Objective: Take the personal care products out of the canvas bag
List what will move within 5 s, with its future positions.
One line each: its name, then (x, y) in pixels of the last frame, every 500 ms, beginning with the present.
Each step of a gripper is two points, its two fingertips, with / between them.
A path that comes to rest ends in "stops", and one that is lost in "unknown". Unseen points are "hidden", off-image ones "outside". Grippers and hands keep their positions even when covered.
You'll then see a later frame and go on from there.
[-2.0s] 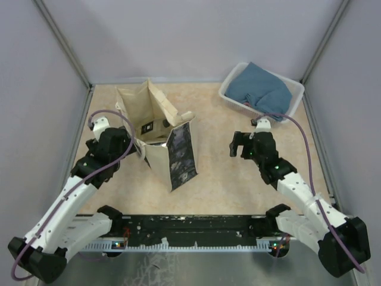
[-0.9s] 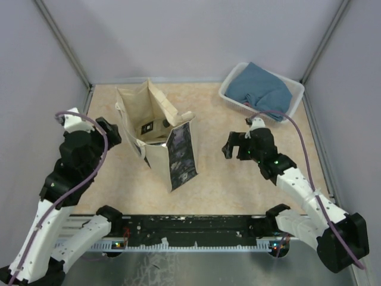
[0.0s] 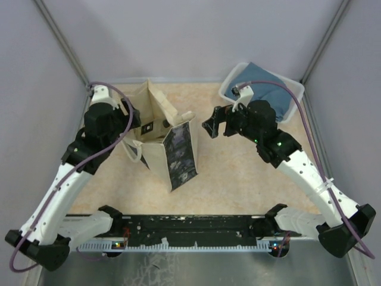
cream canvas bag: (161, 137) (161, 138) (161, 139) (162, 144) (164, 151) (165, 155) (166, 155) (166, 152) stops
clear bottle with dark cap: (153, 127) (153, 127) (153, 127) (155, 130) (159, 135) (160, 136) hidden hidden (161, 136) stops
robot's left gripper: (119, 116)/(138, 111) (113, 119)/(132, 113) (130, 132)/(130, 132) (128, 139)/(128, 139) (130, 142)/(133, 141) (136, 150)/(136, 150) (130, 152)/(131, 152) (126, 144)/(126, 144) (129, 143)/(131, 143) stops
robot's right gripper: (203, 123)/(222, 117) (202, 125)/(220, 119) (174, 113)/(188, 104) (144, 137)/(157, 127) (149, 167)/(163, 156) (141, 164)/(159, 149) (143, 165)/(159, 150) (165, 168)/(181, 155) (169, 171)/(180, 161) (175, 163)/(175, 163) (171, 108)/(172, 108)

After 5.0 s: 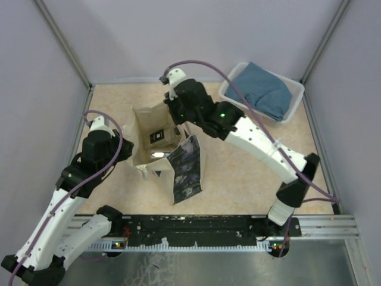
cream canvas bag: (167, 151) (167, 151) (164, 149) (169, 155) (172, 158) (173, 159) (174, 159) stops
robot's left gripper: (130, 144)/(132, 144) (131, 145)/(134, 144) (128, 148)/(136, 145) (136, 148)/(144, 145) (144, 167)/(150, 164) (146, 161)/(151, 158) (153, 160)/(158, 158) (163, 162)/(163, 162) (154, 162)/(154, 162) (143, 168)/(143, 168) (146, 166)/(146, 166)
robot's right gripper: (170, 111)/(170, 111) (166, 109)/(166, 109) (176, 158)/(177, 158) (168, 180)/(168, 179) (159, 184)/(159, 184) (163, 185)/(164, 184) (166, 186)/(166, 186) (167, 187)/(167, 187) (168, 183)/(174, 180) (169, 174)/(175, 171) (161, 154)/(179, 147)

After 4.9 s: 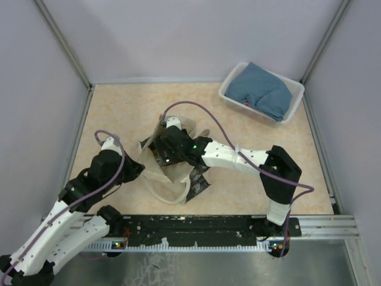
cream canvas bag: (174, 162) (176, 157) (176, 154) (175, 150) (173, 146) stops
clear bottle with dark cap: hidden hidden hidden hidden hidden hidden (164, 133) (171, 128) (173, 129) (177, 131) (180, 128)
robot's left gripper: (144, 167)/(144, 167) (151, 164)/(151, 164) (154, 161)/(154, 161) (154, 161)/(154, 161) (155, 160)/(155, 160) stops
robot's right gripper: (162, 156)/(178, 150) (158, 151)/(177, 147) (155, 143)/(173, 144) (155, 138)/(162, 139) (141, 140)/(154, 139) (139, 142)/(145, 141) (160, 139)/(167, 135) (173, 133)/(181, 127) (171, 134)/(179, 129) (178, 141)/(186, 136) (181, 132)/(189, 126)

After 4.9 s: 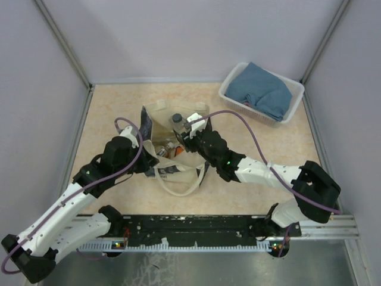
clear bottle with dark cap: (180, 130) (184, 113) (188, 97) (205, 87) (219, 93) (225, 109) (231, 126) (237, 127) (237, 123) (231, 116) (230, 113)
robot's left gripper: (158, 161)/(158, 161) (157, 161)/(157, 161) (157, 162)/(157, 162) (157, 163)/(157, 163) (158, 163)/(158, 163) (158, 163)/(158, 163) (158, 164)/(158, 164) (158, 164)/(158, 164) (157, 166)/(157, 166) (156, 166)/(156, 166) (148, 157)/(156, 155)
robot's right gripper: (181, 133)/(190, 128) (184, 116)/(193, 111) (186, 99)/(196, 94) (199, 80)/(210, 75) (215, 84)/(227, 81) (221, 109)/(232, 106) (229, 123)/(240, 121) (237, 124)/(247, 123) (230, 124)/(239, 122) (228, 112)/(237, 110) (227, 108)/(236, 106)

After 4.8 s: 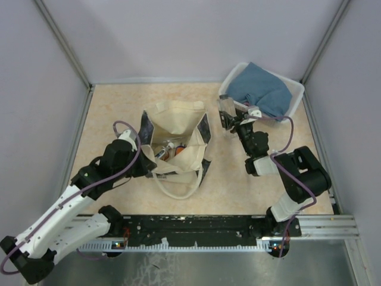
clear bottle with dark cap: (229, 113) (233, 112) (237, 110) (240, 105) (240, 101) (240, 102) (238, 122) (236, 177) (239, 196) stops
robot's left gripper: (155, 165)/(155, 165) (150, 137)/(167, 136) (202, 122)/(210, 128) (216, 103)/(221, 113) (216, 100)/(215, 106) (228, 96)/(221, 100) (232, 100)/(224, 104) (239, 102)/(231, 107) (229, 99)/(228, 108) (196, 99)/(203, 108) (171, 103)/(181, 114)
robot's right gripper: (226, 110)/(235, 107) (234, 99)/(244, 96) (236, 105)/(245, 101) (240, 96)/(250, 92) (241, 90)/(251, 86) (241, 90)/(251, 85) (250, 83)/(252, 82) (258, 81)/(258, 80) (238, 107)/(250, 107) (217, 164)/(240, 161) (231, 198)/(254, 193)

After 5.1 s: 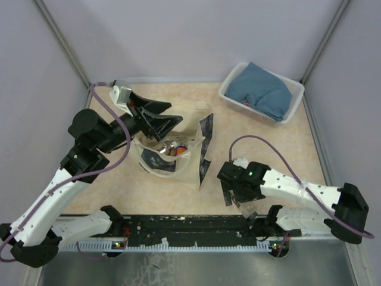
clear bottle with dark cap: (239, 197) (236, 199) (225, 154) (233, 131) (239, 117) (239, 107) (232, 96) (223, 88) (219, 91) (217, 91) (214, 90)
robot's left gripper: (171, 104)/(181, 116) (164, 108)/(175, 119) (159, 111)/(170, 122) (152, 114)/(163, 125) (153, 115)/(162, 122) (143, 111)/(151, 114) (160, 114)/(169, 115) (186, 110)/(202, 113) (197, 98)/(215, 105) (198, 93)/(214, 96) (195, 99)/(214, 99)
robot's right gripper: (231, 202)/(254, 198) (232, 205)/(242, 203) (218, 158)/(224, 163) (226, 133)/(223, 140) (237, 107)/(230, 112) (239, 98)/(231, 101) (229, 90)/(222, 94) (222, 88)/(214, 93) (214, 92)/(206, 97) (215, 88)/(207, 94) (210, 91)/(202, 97)

